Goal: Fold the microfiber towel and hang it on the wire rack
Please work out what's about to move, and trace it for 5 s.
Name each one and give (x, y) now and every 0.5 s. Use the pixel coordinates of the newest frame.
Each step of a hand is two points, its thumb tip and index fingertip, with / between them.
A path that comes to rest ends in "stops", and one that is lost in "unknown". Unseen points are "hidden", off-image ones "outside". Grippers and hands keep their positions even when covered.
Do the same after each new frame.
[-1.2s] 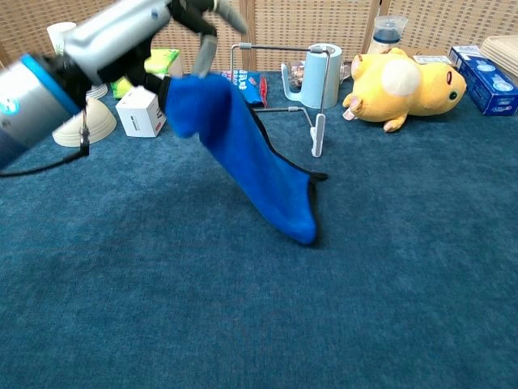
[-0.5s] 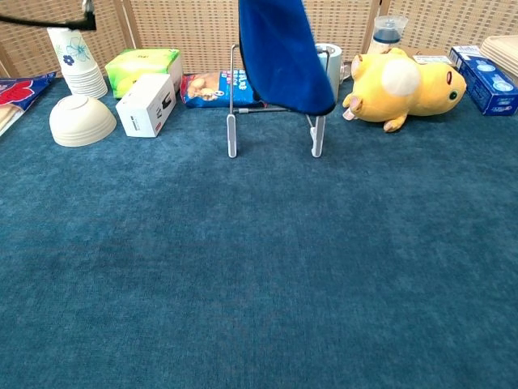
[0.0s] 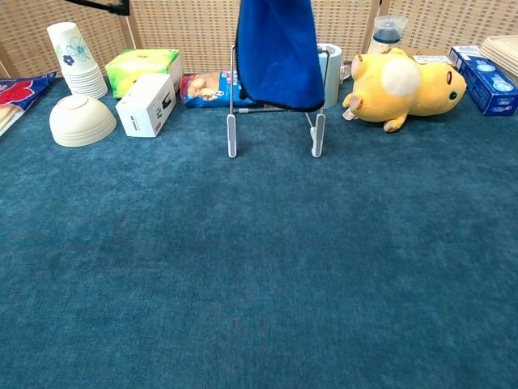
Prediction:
blue microfiber towel: (278, 36) (285, 38) (278, 51) (278, 59) (278, 62) (278, 66) (279, 75) (279, 84) stops
five-fingered robot hand: outside outside outside outside outside (271, 9)/(283, 2) (283, 6)/(296, 4) (284, 2)/(301, 0) outside (87, 24)/(89, 4) outside

